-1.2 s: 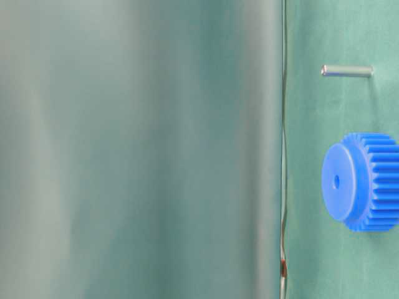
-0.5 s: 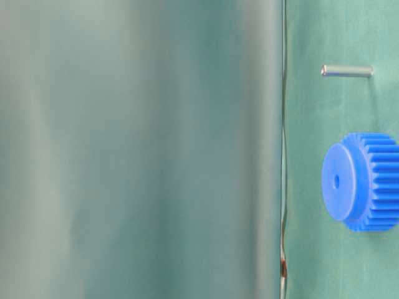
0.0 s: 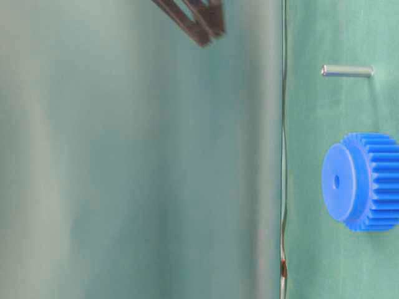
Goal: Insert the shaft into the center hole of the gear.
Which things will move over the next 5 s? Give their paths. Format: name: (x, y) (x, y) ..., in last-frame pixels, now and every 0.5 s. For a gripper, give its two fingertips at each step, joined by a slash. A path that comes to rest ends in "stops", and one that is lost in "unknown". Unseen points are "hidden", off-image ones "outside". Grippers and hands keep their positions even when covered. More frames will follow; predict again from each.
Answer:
silver metal shaft: (347, 71) (347, 71) (347, 71) (347, 71) (321, 73) (271, 83) (267, 113) (283, 140) (299, 166) (311, 186) (305, 182)
black robot gripper: (219, 35)/(204, 44) (295, 66)/(274, 63) (333, 78)/(310, 72) (334, 80)/(320, 77) (304, 81)/(298, 80) (252, 90)/(249, 87) (250, 121)/(248, 117) (266, 150)/(263, 144) (282, 178)/(279, 171) (294, 199)/(291, 191) (287, 194)/(285, 187)

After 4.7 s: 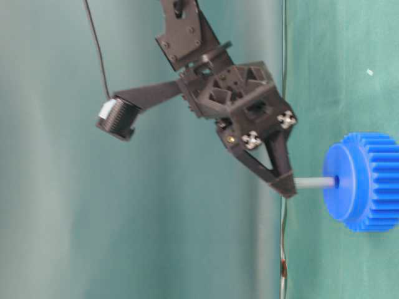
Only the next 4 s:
silver metal shaft: (309, 183) (303, 181) (313, 181) (313, 182) (328, 182) (351, 181) stops
black robot gripper: (291, 195)/(289, 188) (285, 193)/(282, 186) (295, 194)/(292, 187) (295, 196)/(292, 188) (309, 195)/(307, 187) (333, 193)/(330, 185) (338, 195)/(327, 182) (302, 201)/(290, 188) (200, 171)/(193, 163)

